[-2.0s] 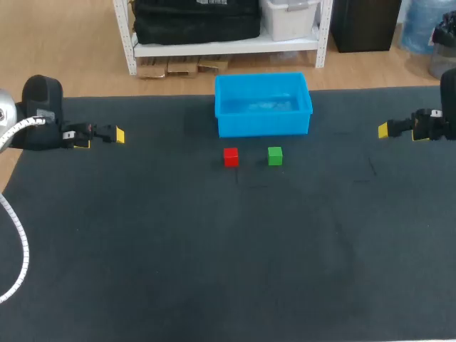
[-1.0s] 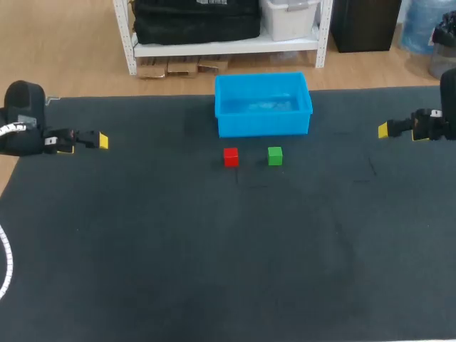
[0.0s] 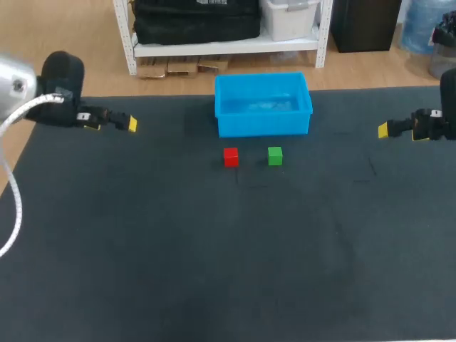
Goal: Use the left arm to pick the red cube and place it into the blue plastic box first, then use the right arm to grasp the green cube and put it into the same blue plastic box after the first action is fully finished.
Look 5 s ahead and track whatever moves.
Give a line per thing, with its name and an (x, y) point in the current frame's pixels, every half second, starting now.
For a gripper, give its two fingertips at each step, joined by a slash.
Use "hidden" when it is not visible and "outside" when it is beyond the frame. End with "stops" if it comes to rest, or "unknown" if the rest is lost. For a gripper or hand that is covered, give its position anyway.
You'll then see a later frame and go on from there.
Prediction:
robot's left gripper: (99, 125)/(132, 128) (114, 120)/(149, 122) (124, 122)/(161, 123) (134, 120)/(173, 122) (150, 116)/(190, 118) (171, 113)/(210, 116) (180, 113)/(219, 116) (187, 116)/(227, 117) (193, 117)/(233, 120) (203, 115)/(242, 118) (203, 113)/(243, 116)

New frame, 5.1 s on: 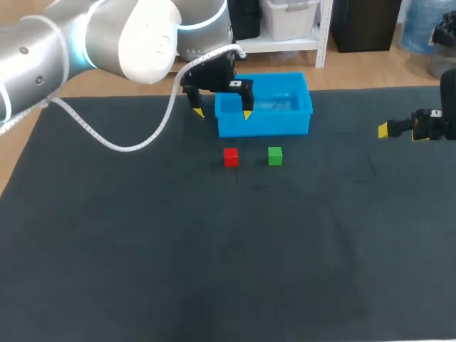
robot's left gripper: (203, 113)/(243, 116) (203, 113)/(243, 116) (203, 114)/(242, 117) (206, 119)/(246, 121) (209, 125)/(249, 124) (206, 131)/(245, 130) (207, 141)/(246, 141) (204, 150)/(243, 148) (206, 152)/(244, 151) (207, 155)/(246, 154) (205, 156)/(243, 155)

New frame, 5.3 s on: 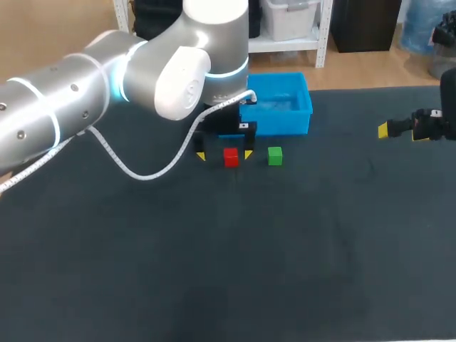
red cube: (231, 157) (231, 157) (231, 157) (230, 156) (228, 154) (226, 151) (224, 142) (224, 129) (223, 118) (221, 100) (220, 87)
robot's left gripper: (204, 157)/(241, 156) (204, 160)/(241, 160) (206, 160)/(243, 161) (206, 161)/(243, 162) (215, 161)/(232, 161) (216, 159)/(229, 159) (215, 147)/(228, 147) (215, 133)/(229, 134) (215, 123)/(228, 124) (213, 105)/(226, 106) (212, 91)/(226, 92)

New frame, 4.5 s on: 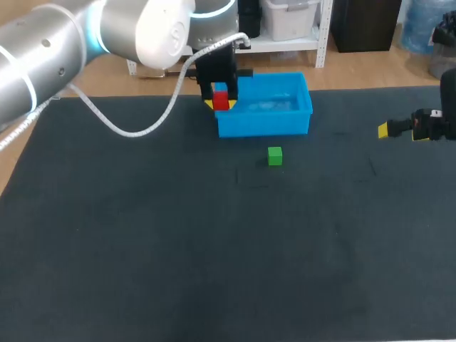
red cube: (221, 100) (220, 87) (221, 73) (224, 63) (227, 58) (229, 61) (231, 64) (232, 67) (233, 70) (234, 74) (235, 81)
robot's left gripper: (213, 105)/(226, 106) (212, 91)/(226, 92) (214, 76)/(227, 77) (216, 66)/(230, 68) (220, 60)/(233, 62) (223, 63)/(236, 65) (224, 68)/(237, 70) (225, 70)/(238, 72) (226, 72)/(239, 75) (227, 76)/(239, 79) (226, 75)/(244, 80)

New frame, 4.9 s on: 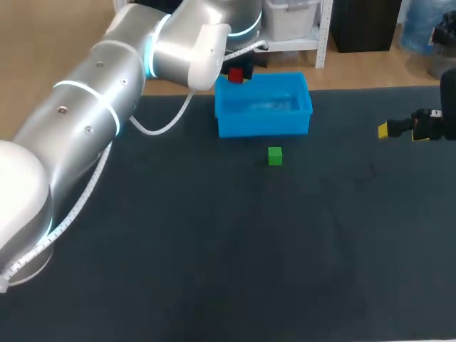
red cube: (236, 75) (232, 105) (231, 117) stops
robot's left gripper: (229, 76)/(241, 79) (218, 73)/(253, 81) (220, 72)/(256, 80) (220, 68)/(256, 73) (215, 68)/(252, 71) (209, 80)/(246, 84) (205, 84)/(241, 89) (199, 93)/(234, 98) (191, 102)/(222, 106) (188, 106)/(218, 111) (180, 111)/(210, 116)

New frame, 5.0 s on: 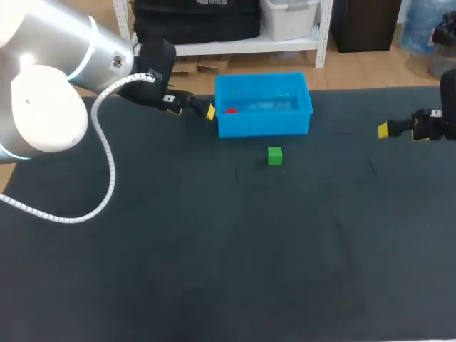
robot's left gripper: (180, 111)/(210, 116) (169, 115)/(199, 120) (161, 118)/(192, 123) stops
robot's right gripper: (380, 135)/(412, 137) (380, 135)/(412, 137) (380, 135)/(412, 137) (380, 135)/(412, 137) (380, 135)/(412, 137) (380, 133)/(412, 133) (371, 129)/(403, 125) (348, 132)/(382, 131) (325, 131)/(360, 130) (314, 131)/(350, 128) (303, 132)/(340, 127)

